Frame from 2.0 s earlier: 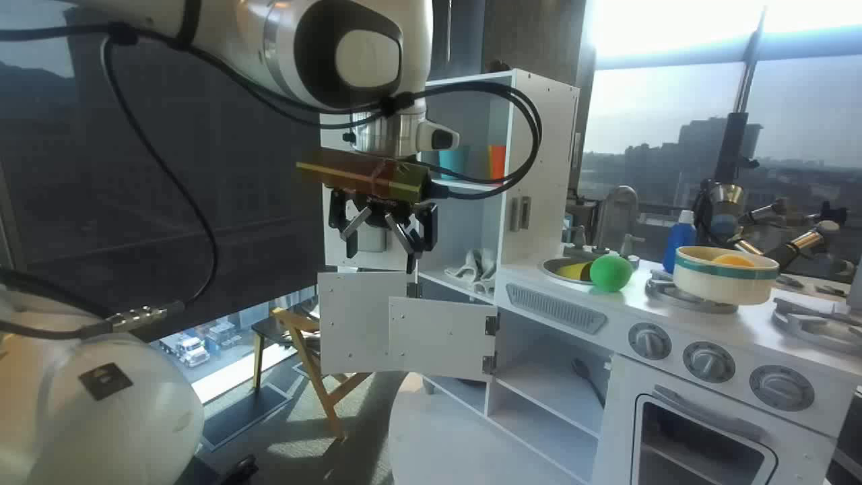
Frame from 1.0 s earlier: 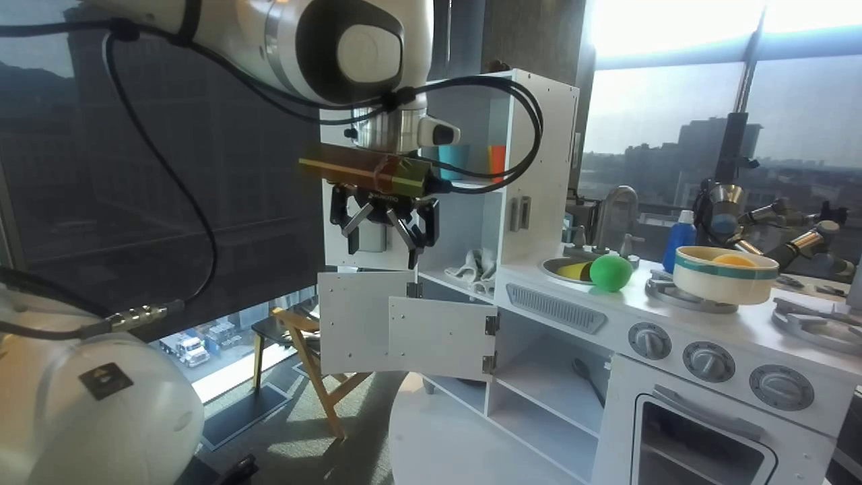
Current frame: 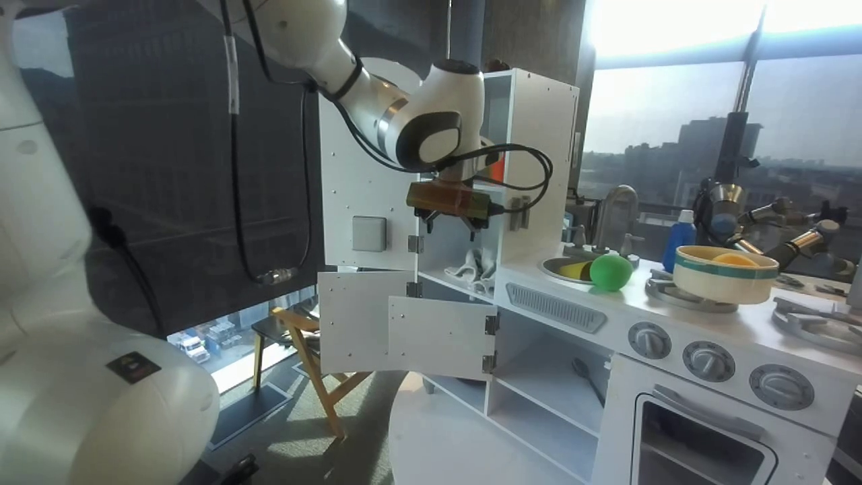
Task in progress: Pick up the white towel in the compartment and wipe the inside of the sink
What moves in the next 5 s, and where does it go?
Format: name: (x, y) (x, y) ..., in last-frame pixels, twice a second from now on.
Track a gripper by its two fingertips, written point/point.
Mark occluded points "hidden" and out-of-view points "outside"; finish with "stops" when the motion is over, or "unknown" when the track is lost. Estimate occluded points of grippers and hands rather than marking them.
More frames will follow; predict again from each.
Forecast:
white towel: (473, 272) (473, 272) (473, 272) (473, 272) (473, 272) (473, 272) (473, 272) (474, 275) (463, 278) (461, 277) (449, 271)
gripper: (471, 238)/(431, 232) (443, 256)/(406, 247) (453, 273)/(416, 266) (457, 281)/(422, 276) (474, 266)/(439, 264) (483, 277)/(448, 279) (475, 273)/(459, 275) (470, 278)/(468, 278) (455, 269)/(454, 269) (456, 260)/(455, 260) (441, 229)/(440, 229)

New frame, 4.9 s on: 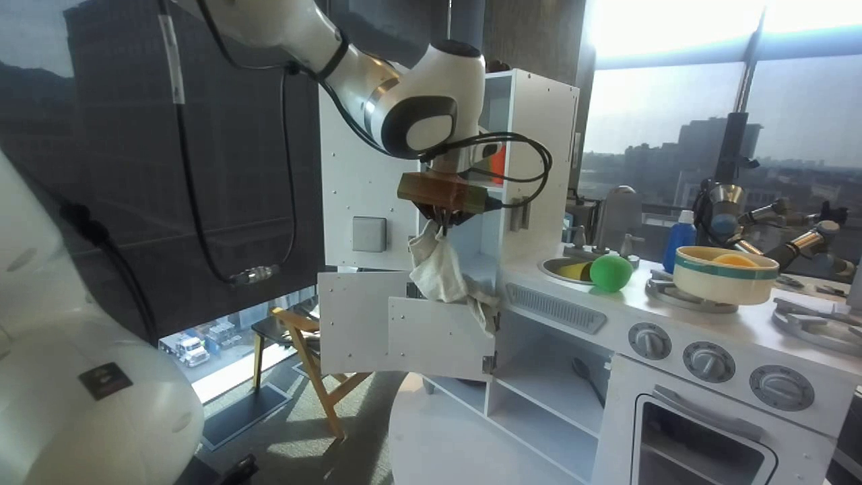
white towel: (448, 272) (458, 262) (494, 276) (538, 229) (569, 211) (579, 219) (573, 238) (566, 256) stops
gripper: (443, 234)/(442, 234) (454, 204)/(453, 204) (515, 164)/(513, 163) (556, 108)/(554, 108) (593, 74)/(591, 74) (583, 127)/(581, 127) (571, 165)/(570, 164) (548, 228)/(546, 228) (559, 261)/(558, 260) (575, 239)/(550, 237) (575, 214)/(530, 213)

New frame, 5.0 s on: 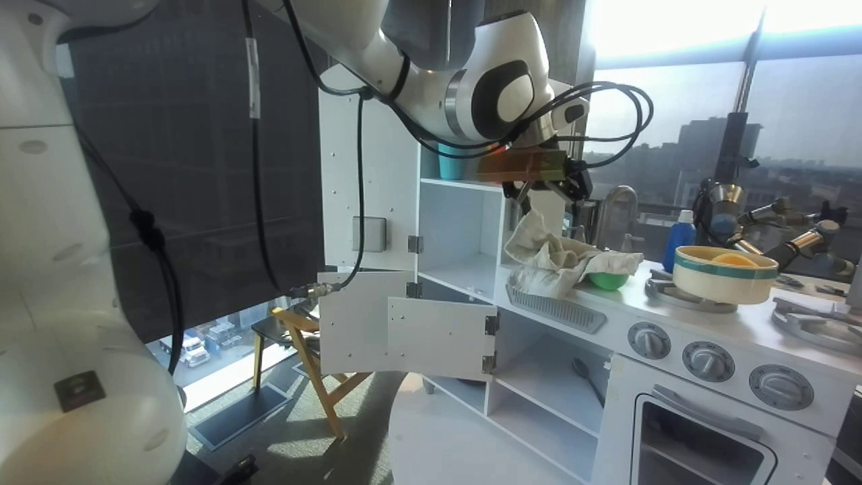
gripper: (575, 214)/(530, 213) (566, 202)/(522, 202) (561, 234)/(518, 231) (567, 251)/(524, 243) (582, 255)/(538, 246) (592, 267)/(556, 257) (571, 269)/(560, 265) (565, 269)/(557, 266) (569, 265)/(561, 262) (569, 274)/(561, 270) (566, 272)/(558, 268)

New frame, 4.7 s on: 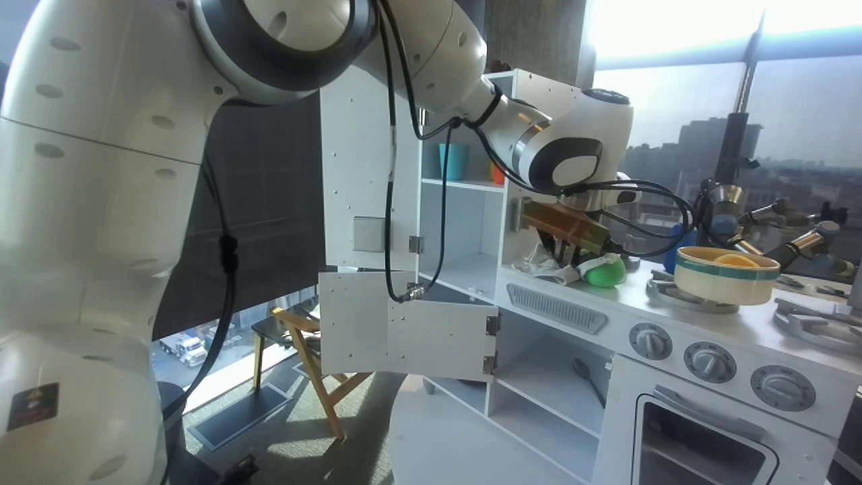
white towel: (566, 265) (568, 264) (567, 264) (570, 262) (578, 259) (565, 260) (564, 263) (571, 260) (577, 233) (574, 218) (535, 235)
green toy apple: (605, 269) (608, 269) (606, 268) (609, 268) (619, 270) stops
yellow toy food: hidden hidden hidden hidden hidden hidden hidden hidden hidden (605, 215) (565, 231)
gripper: (566, 275)/(558, 271) (569, 270)/(562, 266) (569, 275)/(561, 271) (564, 268)/(557, 265) (585, 254)/(577, 251) (561, 260)/(554, 257) (558, 263)/(551, 260) (572, 254)/(564, 251) (584, 212)/(576, 210) (580, 188)/(571, 186) (553, 216)/(544, 214)

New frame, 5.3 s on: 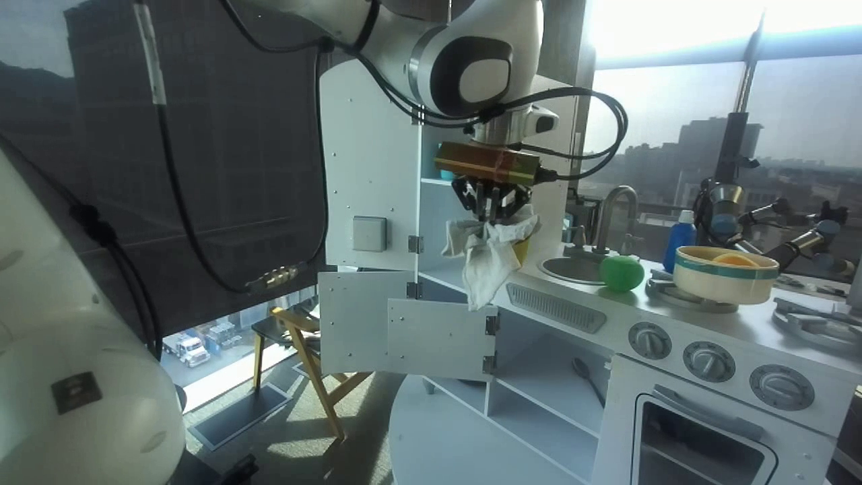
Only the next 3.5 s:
white towel: (489, 255) (429, 261) (440, 262) (457, 263) (468, 271) stops
yellow toy food: (516, 249) (456, 248) hidden hidden hidden hidden hidden hidden
gripper: (493, 233)/(485, 231) (430, 239)/(422, 237) (435, 245)/(428, 244) (452, 240)/(446, 241) (465, 249)/(458, 251) (488, 244)/(461, 250) (481, 252)/(443, 252) (483, 244)/(441, 237)

